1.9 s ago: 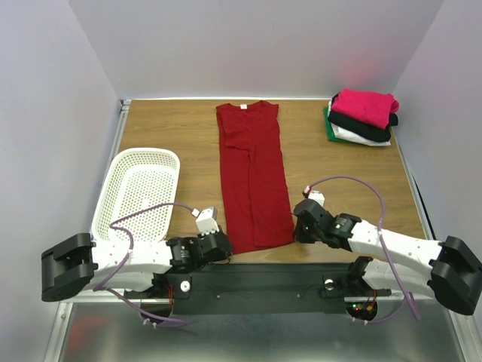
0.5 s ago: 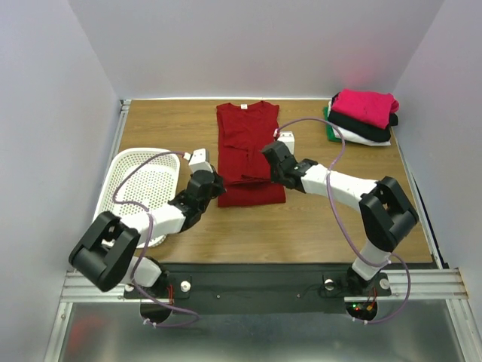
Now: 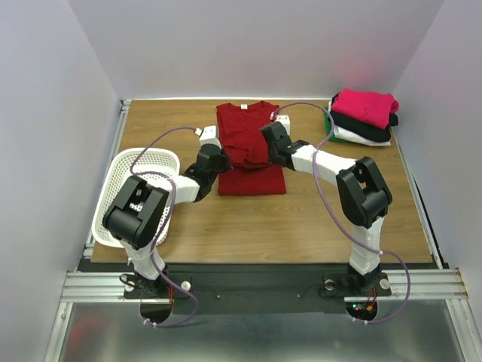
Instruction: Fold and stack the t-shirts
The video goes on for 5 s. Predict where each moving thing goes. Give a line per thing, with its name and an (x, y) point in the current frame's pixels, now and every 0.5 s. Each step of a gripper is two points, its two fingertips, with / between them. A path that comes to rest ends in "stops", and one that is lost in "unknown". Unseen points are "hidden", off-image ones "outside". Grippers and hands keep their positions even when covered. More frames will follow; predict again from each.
dark red t-shirt: (250, 149) (249, 147) (249, 147) (249, 147) (250, 148) (249, 156) (249, 159) (249, 163) stops
robot's left gripper: (228, 156)/(228, 156) (226, 152)/(226, 152) (218, 147)/(236, 144) (249, 167)/(266, 168) (250, 176)/(267, 177) (254, 190)/(270, 191) (253, 201)/(270, 202) (241, 202)/(261, 203) (218, 216)/(239, 212) stops
robot's right gripper: (278, 155)/(278, 155) (277, 150)/(277, 150) (272, 149)/(292, 148) (263, 152)/(282, 150) (255, 154)/(274, 152) (255, 159)/(274, 156) (256, 157)/(275, 154) (277, 159)/(300, 159) (284, 186)/(305, 187) (284, 195)/(300, 195) (280, 200)/(295, 200)

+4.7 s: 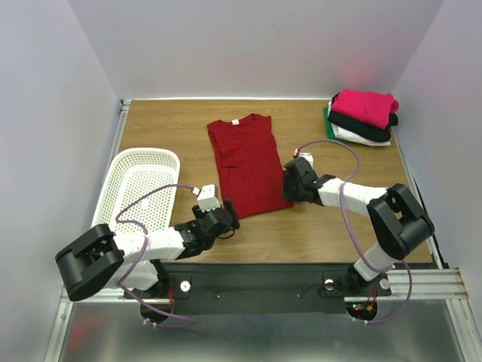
dark red t-shirt: (249, 165) (248, 166) (247, 166) (247, 166) (247, 168) (251, 180) (250, 177) (250, 171) (254, 176) (261, 188) (262, 188)
robot's left gripper: (217, 217)/(237, 214) (217, 218)/(238, 215) (217, 218)/(237, 215) (222, 215)/(235, 213) (229, 216)/(229, 216) (235, 229)/(235, 229) (239, 223)/(239, 223) (234, 200)/(234, 200) (243, 215)/(243, 215) (242, 216)/(242, 216) (234, 189)/(234, 189)
robot's right gripper: (283, 197)/(298, 197) (278, 204)/(293, 204) (284, 208)/(287, 208) (284, 208)/(286, 208) (284, 209)/(285, 209) (289, 221)/(289, 221) (289, 209)/(290, 209) (283, 182)/(284, 182) (291, 186)/(292, 186) (297, 187)/(298, 187) (289, 166)/(290, 166)

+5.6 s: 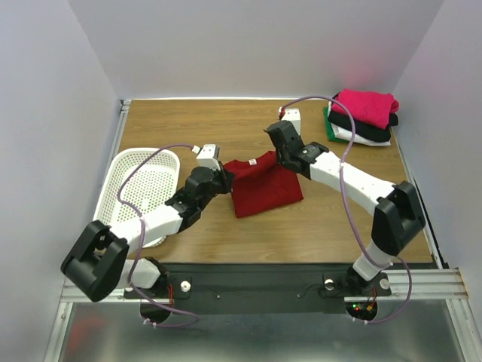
dark red t-shirt: (264, 184) (268, 178) (269, 173) (269, 169) (270, 167) (270, 166) (271, 166) (270, 166) (272, 158) (283, 130) (316, 102)
robot's left gripper: (233, 173)/(233, 173) (238, 160)/(238, 160) (233, 137)/(253, 137) (240, 133)/(262, 135) (244, 158)/(264, 161) (245, 163)/(265, 166) (247, 162)/(266, 165) (248, 163)/(267, 165) (243, 162)/(263, 164) (231, 161)/(252, 163) (227, 170)/(247, 171)
robot's right gripper: (287, 151)/(288, 150) (287, 146)/(288, 146) (286, 139)/(304, 139) (294, 140)/(319, 143) (305, 158)/(325, 164) (298, 163)/(314, 170) (285, 164)/(300, 168) (272, 167)/(280, 169) (279, 163)/(281, 163) (285, 115)/(288, 115) (316, 91)/(319, 91)

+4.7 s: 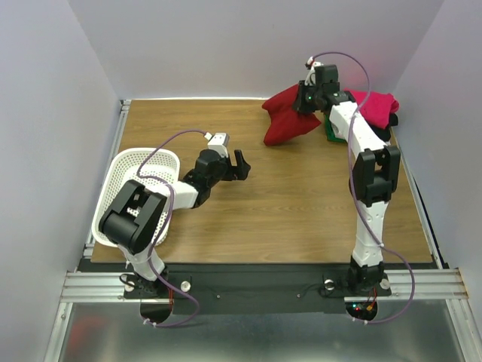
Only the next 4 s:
dark red t-shirt: (290, 115) (332, 94) (356, 87) (358, 101) (361, 105) stops
robot's left gripper: (229, 164)/(250, 166) (225, 174)/(246, 175) (223, 172)/(244, 173) (219, 175)/(239, 175) (214, 175)/(236, 175) (210, 174)/(231, 175) (202, 175)/(223, 176) (193, 174)/(215, 173) (188, 176)/(210, 174)
robot's right gripper: (293, 105)/(296, 105) (336, 77)/(339, 77) (365, 74)/(368, 75) (371, 98)/(374, 98) (364, 106)/(387, 110) (383, 90)/(411, 95) (328, 135)/(352, 141) (296, 167)/(319, 169) (288, 172)/(311, 173)

